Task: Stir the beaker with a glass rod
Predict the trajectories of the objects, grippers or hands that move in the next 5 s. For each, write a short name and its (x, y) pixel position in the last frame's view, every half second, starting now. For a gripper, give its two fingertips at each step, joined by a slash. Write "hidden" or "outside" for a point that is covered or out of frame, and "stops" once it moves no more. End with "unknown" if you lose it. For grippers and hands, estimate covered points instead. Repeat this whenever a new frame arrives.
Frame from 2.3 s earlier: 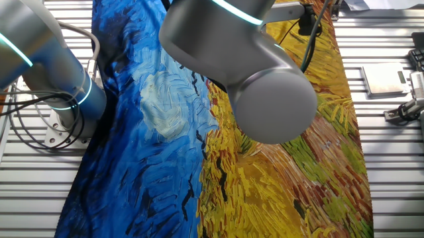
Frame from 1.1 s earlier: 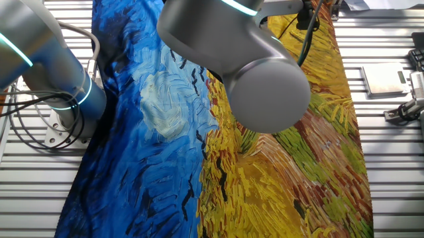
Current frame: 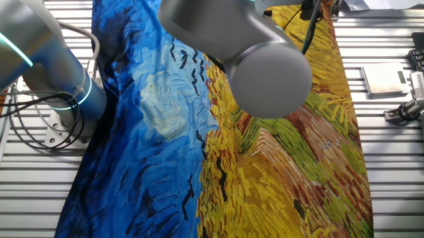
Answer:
gripper: (239, 16)/(242, 16) (243, 17)/(245, 17) (245, 21)/(248, 21) (242, 25)/(244, 25) (235, 29)/(238, 28) (230, 25)/(232, 24) (230, 21)/(233, 21) (231, 18)/(234, 18) (237, 13)/(239, 13) (247, 18)/(249, 18) (244, 25)/(247, 25)

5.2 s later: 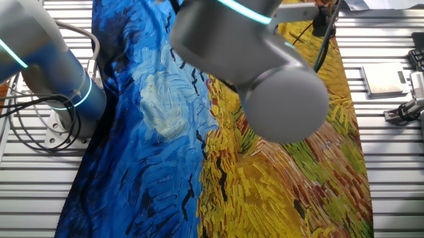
gripper: (242, 27)/(244, 27) (233, 26)/(236, 26) (231, 20)/(234, 20) (233, 13)/(236, 13) (241, 9)/(243, 9) (250, 16)/(253, 16) (246, 20)/(248, 20) (238, 16)/(240, 16) (242, 16)/(244, 16) stops

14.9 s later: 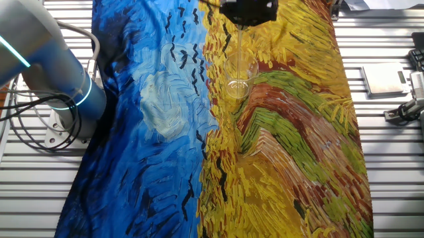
gripper: (242, 29)/(242, 29) (243, 31)/(243, 31) (259, 53)/(259, 53) (259, 58)/(259, 58) (261, 58)/(261, 58) (261, 58)/(261, 58) (274, 77)/(274, 77) (286, 89)/(286, 89) (286, 90)/(286, 90) (285, 90)/(285, 90) (291, 100)/(291, 100)

